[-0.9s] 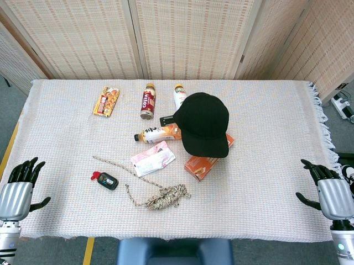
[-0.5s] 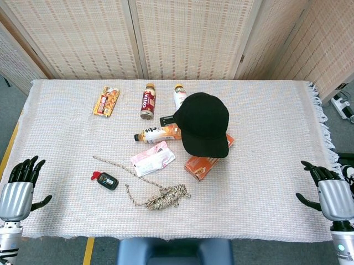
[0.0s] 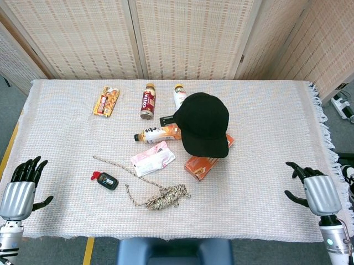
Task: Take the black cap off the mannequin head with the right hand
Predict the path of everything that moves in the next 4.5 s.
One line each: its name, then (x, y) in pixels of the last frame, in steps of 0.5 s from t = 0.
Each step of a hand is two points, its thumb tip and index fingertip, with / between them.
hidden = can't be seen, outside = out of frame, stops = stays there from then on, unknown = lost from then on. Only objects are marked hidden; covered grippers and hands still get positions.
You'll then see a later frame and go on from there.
black baseball cap: (202, 125) (202, 125) (202, 125) (202, 123) (204, 118) (210, 105) (232, 101) (252, 120) (256, 135) (252, 136)
left robot hand: (53, 197)/(47, 161) (53, 196)/(48, 161) (53, 196)/(50, 160) (55, 195)/(51, 160) (57, 195)/(53, 159) (60, 195)/(57, 159) (62, 196)/(61, 160) (64, 198)/(63, 162) (64, 199)/(64, 163) (64, 200)/(65, 164)
right robot hand: (285, 192)/(287, 163) (248, 177)/(250, 153) (219, 165)/(222, 144) (216, 155)/(220, 137) (222, 145)/(225, 129) (232, 128)/(234, 111) (251, 120)/(251, 103) (268, 138)/(267, 121) (268, 156)/(267, 142) (262, 156)/(260, 142)

